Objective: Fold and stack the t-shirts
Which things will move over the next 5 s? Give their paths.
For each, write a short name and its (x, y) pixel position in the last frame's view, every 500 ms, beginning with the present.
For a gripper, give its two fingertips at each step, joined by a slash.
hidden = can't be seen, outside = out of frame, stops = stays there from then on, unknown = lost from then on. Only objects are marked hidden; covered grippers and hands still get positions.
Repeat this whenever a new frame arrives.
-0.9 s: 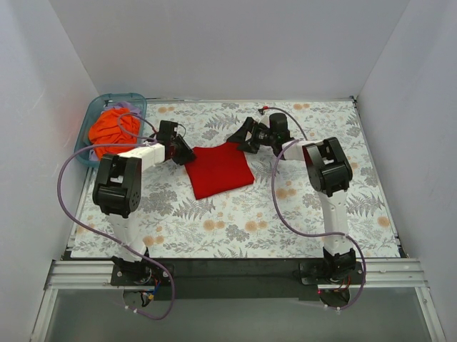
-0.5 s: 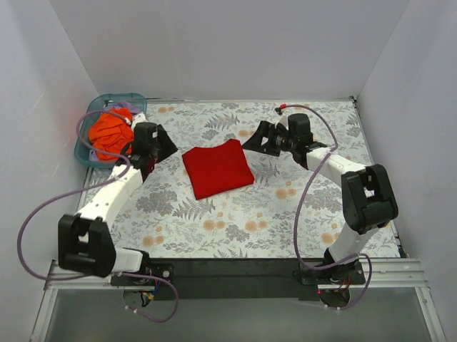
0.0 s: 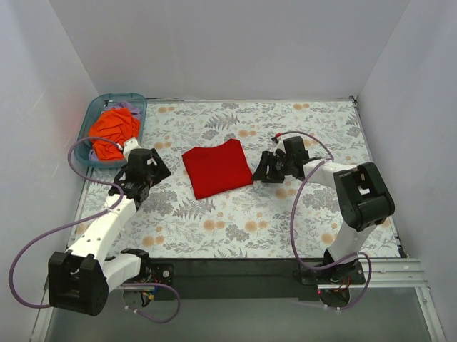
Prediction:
folded red t-shirt: (218, 168) (218, 168) (245, 160) (289, 140) (315, 129) (315, 129) (316, 128) (323, 123) (331, 116) stops
robot's left gripper: (157, 179)/(163, 164) (157, 179)/(163, 165) (158, 181)/(165, 168) (160, 187)/(167, 174) (160, 185)/(166, 172) (161, 183)/(167, 170) (161, 184)/(168, 171) (162, 186)/(169, 173) (163, 189)/(169, 177) (162, 187)/(169, 174) (156, 174)/(163, 153)
robot's right gripper: (252, 178)/(262, 180) (244, 177)/(248, 177) (275, 158)/(275, 158) (338, 136)/(340, 136) (330, 133)/(345, 135) (290, 143)/(304, 140) (292, 145)/(300, 141) (303, 134)/(303, 134) (314, 125)/(314, 125) (296, 123)/(310, 114) (307, 123)/(334, 117)

